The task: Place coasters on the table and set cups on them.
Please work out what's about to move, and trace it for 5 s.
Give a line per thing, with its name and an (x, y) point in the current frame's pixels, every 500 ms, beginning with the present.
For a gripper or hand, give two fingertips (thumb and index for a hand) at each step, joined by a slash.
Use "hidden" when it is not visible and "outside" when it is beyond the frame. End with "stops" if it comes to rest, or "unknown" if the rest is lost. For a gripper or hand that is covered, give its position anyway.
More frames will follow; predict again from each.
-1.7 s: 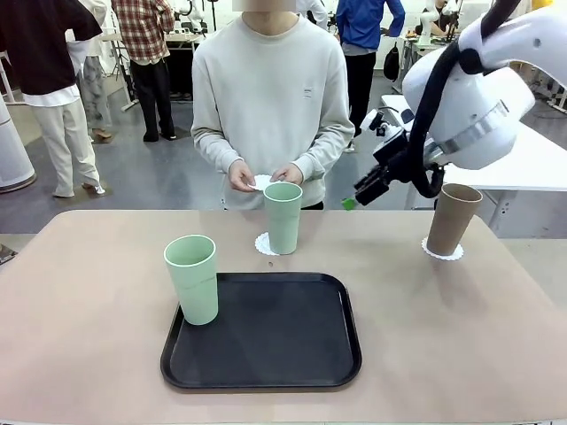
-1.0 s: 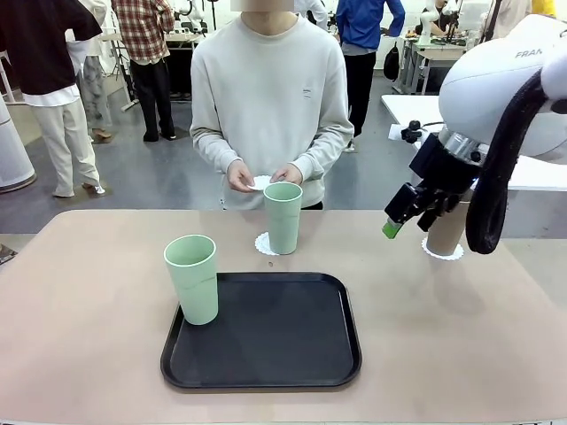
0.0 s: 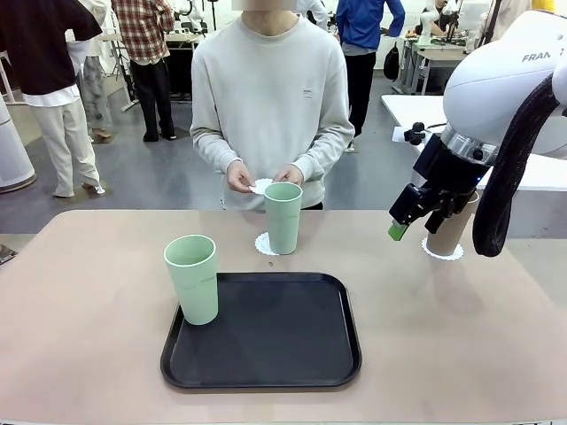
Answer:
white paper coaster: (264, 186) (263, 185) (262, 185) (262, 184) (262, 184) (262, 184) (262, 184) (259, 182) (203, 209) (148, 235) (104, 256)
hand on the left: (254, 186)/(254, 190) (254, 185)/(253, 190) (254, 185)/(252, 190) (254, 184)/(252, 189) (255, 184)/(252, 189) (255, 184)/(252, 189) (256, 183)/(252, 189) (246, 182)/(250, 187) (198, 202)/(194, 204) (149, 222)/(137, 221) (136, 227)/(123, 226)
hand on the right: (274, 181)/(275, 188) (272, 181)/(274, 188) (271, 181)/(273, 188) (271, 181)/(273, 188) (271, 181)/(273, 188) (272, 181)/(274, 188) (272, 181)/(274, 188) (268, 175)/(270, 184) (264, 168)/(262, 177) (260, 161)/(253, 169) (253, 157)/(245, 165)
robot's right gripper: (429, 231)/(394, 236) (429, 231)/(394, 236) (522, 240)/(475, 230) outside (557, 237)/outside (561, 246)/outside (565, 249)/outside stops

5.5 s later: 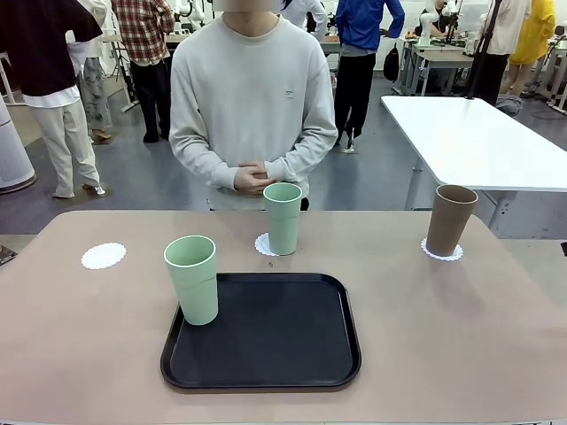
hand on the left: (265, 171)/(276, 181) (260, 173)/(273, 182) (262, 179)/(273, 188) (266, 186)/(274, 196) (270, 193)/(275, 203) stops
hand on the right: (240, 165)/(241, 178) (236, 166)/(237, 179) (240, 172)/(240, 183) (246, 178)/(246, 189) (252, 185)/(251, 195) stops
robot's left gripper: outside (35, 183)/(27, 192) (73, 249)/(69, 224) (101, 269)/(97, 241) (112, 261)/(115, 237) (110, 259)/(126, 236) (136, 270)/(148, 244) (136, 272)/(149, 246) (130, 286)/(150, 256) (141, 290)/(159, 262) (155, 290)/(173, 263)

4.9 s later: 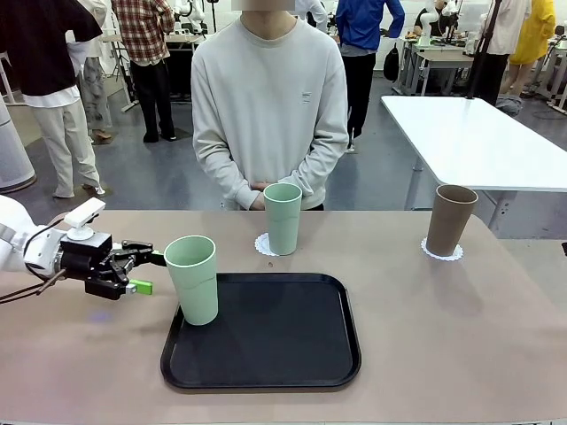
light green cup: (193, 279) (193, 279) (193, 279) (193, 279) (196, 283) (196, 280) (197, 277) (188, 235) (175, 167) (148, 173) (100, 181)
robot's left gripper: (153, 289)/(170, 262) (164, 289)/(182, 262) (175, 291)/(193, 266) (178, 307)/(199, 281) (186, 314)/(208, 287) (198, 312)/(216, 291) (205, 305)/(213, 296) (189, 255)/(203, 237) (178, 198)/(189, 185) (162, 199)/(171, 187) (106, 206)/(112, 196)

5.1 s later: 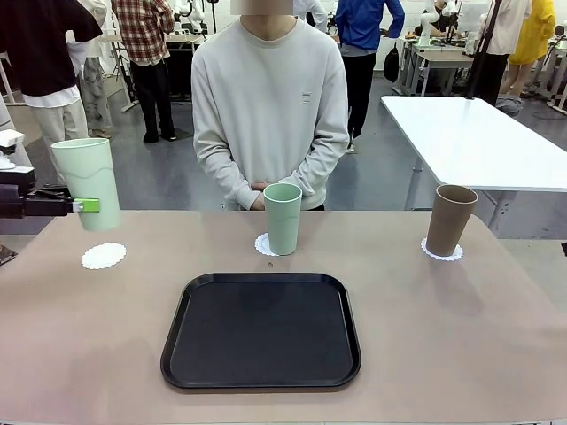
light green cup: (89, 182) (80, 181) (81, 181) (76, 187) (70, 194) (73, 196) (78, 202) (84, 214) (85, 220) (89, 221) (90, 223)
robot's left gripper: (100, 206)/(104, 196) (93, 207)/(93, 192) (94, 207)/(95, 192) (89, 207)/(100, 190) (76, 221)/(90, 203) (80, 222)/(91, 205) (82, 225)/(93, 207) (91, 239)/(102, 220) (91, 242)/(101, 224) (95, 243)/(106, 226) (98, 248)/(109, 231)

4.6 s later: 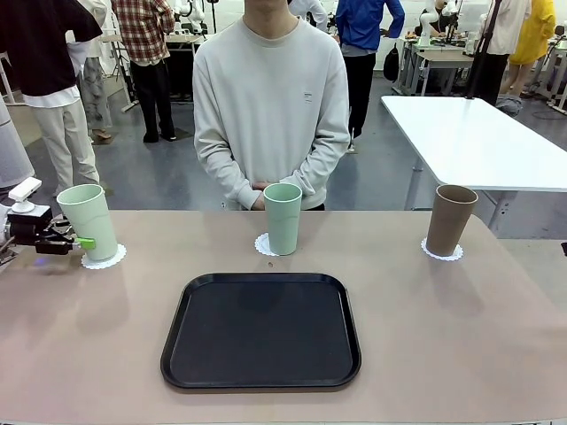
robot's left gripper: (95, 244)/(107, 227) (97, 248)/(109, 231) (92, 254)/(108, 234) (89, 256)/(107, 236) (84, 257)/(102, 236) (81, 254)/(99, 234) (72, 252)/(89, 231) (54, 247)/(66, 227) (12, 236)/(2, 217) outside outside

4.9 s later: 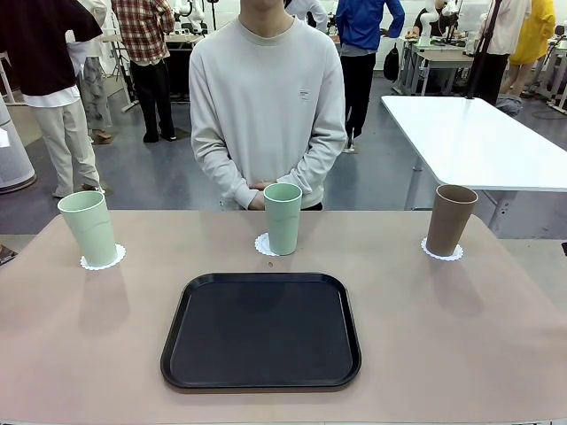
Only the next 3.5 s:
robot's left gripper: outside (8, 236)/outside (3, 237)/outside (4, 237)/outside (13, 242)/(3, 247) outside outside outside

